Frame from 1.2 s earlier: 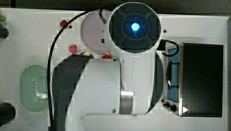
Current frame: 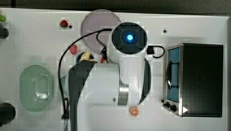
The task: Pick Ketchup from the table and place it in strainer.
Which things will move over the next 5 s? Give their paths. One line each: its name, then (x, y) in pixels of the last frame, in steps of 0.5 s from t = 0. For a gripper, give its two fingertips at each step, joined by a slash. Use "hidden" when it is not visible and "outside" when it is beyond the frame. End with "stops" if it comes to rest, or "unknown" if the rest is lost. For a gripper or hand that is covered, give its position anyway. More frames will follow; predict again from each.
red ketchup bottle: (108, 69) (108, 69) hidden hidden (112, 67) (110, 67) (109, 67) (102, 61) (79, 67) (51, 77) (34, 83)
gripper: (127, 70)/(109, 59) (123, 71)/(106, 67) (119, 61)/(102, 63) (118, 75)/(103, 77) (118, 75)/(103, 77) (117, 72)/(105, 74) (116, 74)/(105, 76) (112, 66)/(99, 69) (86, 73)/(71, 74) (47, 88)/(33, 88) (36, 94)/(20, 92)

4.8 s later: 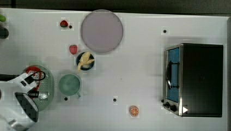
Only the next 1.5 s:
gripper: (34, 93)/(20, 92) (43, 92)/(25, 90) (50, 89)/(32, 84) (77, 78)/(59, 66)

